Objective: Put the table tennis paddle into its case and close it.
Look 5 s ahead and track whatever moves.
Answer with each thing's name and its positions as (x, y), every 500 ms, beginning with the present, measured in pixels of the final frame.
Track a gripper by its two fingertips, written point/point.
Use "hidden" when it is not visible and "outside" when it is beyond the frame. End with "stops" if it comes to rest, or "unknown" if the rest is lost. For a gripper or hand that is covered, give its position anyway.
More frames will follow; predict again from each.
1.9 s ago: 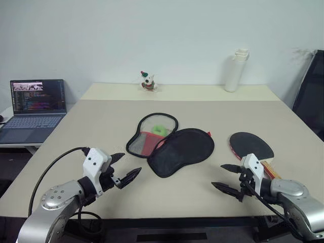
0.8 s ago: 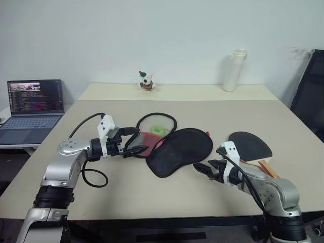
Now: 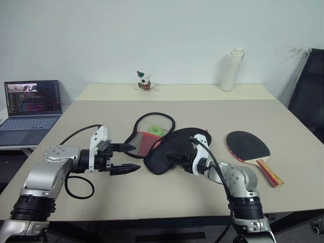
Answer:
black and red paddle case: (168, 143) (174, 143) (180, 143) (177, 142) stops
table tennis paddle: (252, 153) (252, 153) (252, 153) (252, 153) (252, 153) (252, 153) (252, 153) (256, 144) (243, 128) (210, 130) (196, 131)
left gripper: (136, 148)/(141, 167) (139, 149)/(143, 168) (141, 150)/(145, 170) (142, 150)/(146, 171) (147, 149)/(151, 170) (159, 145)/(162, 167) (160, 145)/(163, 168) (157, 147)/(160, 170) (155, 148)/(159, 170) stops
right gripper: (169, 155)/(166, 157) (185, 154)/(183, 156) (202, 153)/(201, 155) (204, 145)/(203, 146) (224, 137)/(220, 142) (259, 152)/(246, 159) (266, 158)/(252, 164) (268, 153)/(256, 156) (254, 141)/(244, 142) (219, 142)/(209, 143) (203, 142)/(194, 144)

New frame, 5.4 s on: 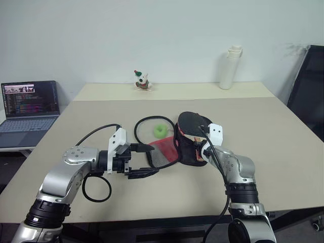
black and red paddle case: (176, 141) (176, 141) (176, 141) (176, 141) (178, 142) (183, 143) (187, 144) (187, 144) (188, 144) (195, 140) (204, 136)
table tennis paddle: (194, 132) (195, 135) (195, 135) (195, 135) (197, 135) (201, 135) (204, 135) stops
left gripper: (154, 148)/(159, 170) (154, 150)/(158, 172) (152, 150)/(157, 172) (151, 150)/(156, 172) (150, 150)/(155, 172) (150, 151)/(155, 172) (150, 151)/(155, 169) (150, 149)/(153, 161) (150, 147)/(151, 152) (166, 135)/(167, 137) (190, 121)/(191, 123)
right gripper: (201, 143)/(193, 144) (207, 140)/(191, 141) (207, 142)/(196, 143) (207, 143)/(202, 146) (207, 145)/(205, 147) (212, 144)/(211, 145) (216, 142)/(213, 145) (217, 142)/(211, 148) (218, 142)/(210, 151) (227, 143)/(216, 154) (242, 142)/(230, 152)

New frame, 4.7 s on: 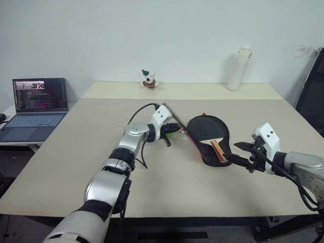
black and red paddle case: (201, 137) (207, 136) (205, 137) (205, 138) (202, 138) (193, 140) (174, 156) (177, 169) stops
table tennis paddle: (208, 136) (205, 135) (204, 135) (204, 135) (201, 135) (192, 138) (173, 152) (176, 163) stops
green ring zipper charm: (167, 131) (161, 131) (161, 131) (161, 131) (159, 132) (154, 133) (147, 135) (149, 139) stops
left gripper: (180, 126)/(181, 128) (199, 116)/(200, 118) (177, 122)/(178, 123) (160, 122)/(160, 124) (159, 123)/(160, 125) (154, 138)/(155, 140) (150, 165)/(150, 167) (150, 171)/(150, 173) (150, 170)/(150, 172) (150, 169)/(150, 171) (146, 159)/(149, 162)
right gripper: (233, 144)/(223, 155) (250, 141)/(237, 150) (240, 135)/(226, 141) (230, 135)/(218, 137) (214, 140)/(210, 142) (203, 144)/(201, 146) (184, 159)/(183, 161) (188, 172)/(187, 174) (189, 173)/(187, 175) (197, 170)/(190, 177) (205, 163)/(192, 176)

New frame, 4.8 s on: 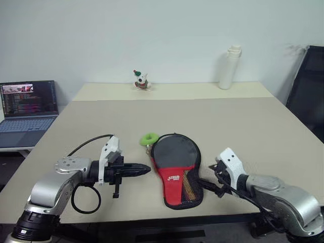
green ring zipper charm: (150, 139) (150, 139) (150, 139) (150, 139) (150, 139) (149, 139) (146, 137) (153, 125) (169, 118) (190, 122) (208, 131)
left gripper: (150, 168)/(150, 170) (139, 146)/(147, 151) (136, 130)/(149, 138) (146, 135)/(156, 146) (150, 137)/(159, 149) (151, 138)/(157, 147) (148, 139)/(150, 141) (154, 127)/(156, 129) (168, 118)/(170, 120) (188, 123)/(191, 124) (203, 126)/(207, 130)
right gripper: (209, 167)/(194, 179) (199, 157)/(188, 172) (189, 150)/(180, 168) (183, 151)/(174, 168) (178, 152)/(168, 168) (175, 153)/(164, 167) (175, 153)/(163, 168) (175, 154)/(163, 168) (176, 155)/(163, 169) (176, 156)/(164, 171) (177, 158)/(164, 172)

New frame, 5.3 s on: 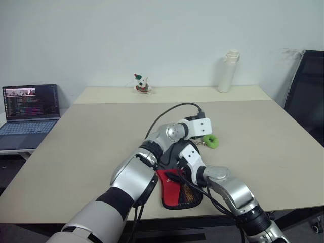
table tennis paddle: (178, 164) (179, 164) (179, 164) (179, 164) (180, 164) (181, 165) (184, 165) stops
green ring zipper charm: (211, 141) (212, 141) (212, 141) (212, 141) (212, 141) (217, 151) (226, 187) (219, 222) (209, 227) (198, 230) (201, 231)
left gripper: (198, 121)/(204, 133) (183, 122)/(188, 134) (177, 142)/(180, 155) (178, 151)/(181, 164) (180, 148)/(183, 162) (183, 151)/(186, 165) (186, 153)/(189, 166) (186, 154)/(188, 167) (186, 154)/(188, 167) (179, 153)/(183, 166) (149, 146)/(157, 158)
right gripper: (177, 158)/(164, 173) (194, 156)/(181, 170) (209, 145)/(198, 156) (214, 139)/(205, 149) (213, 141)/(207, 147) (219, 152)/(217, 154) (228, 189)/(226, 193) (219, 223)/(215, 230) (211, 216)/(208, 225) (206, 172)/(205, 184) (218, 148)/(216, 155)

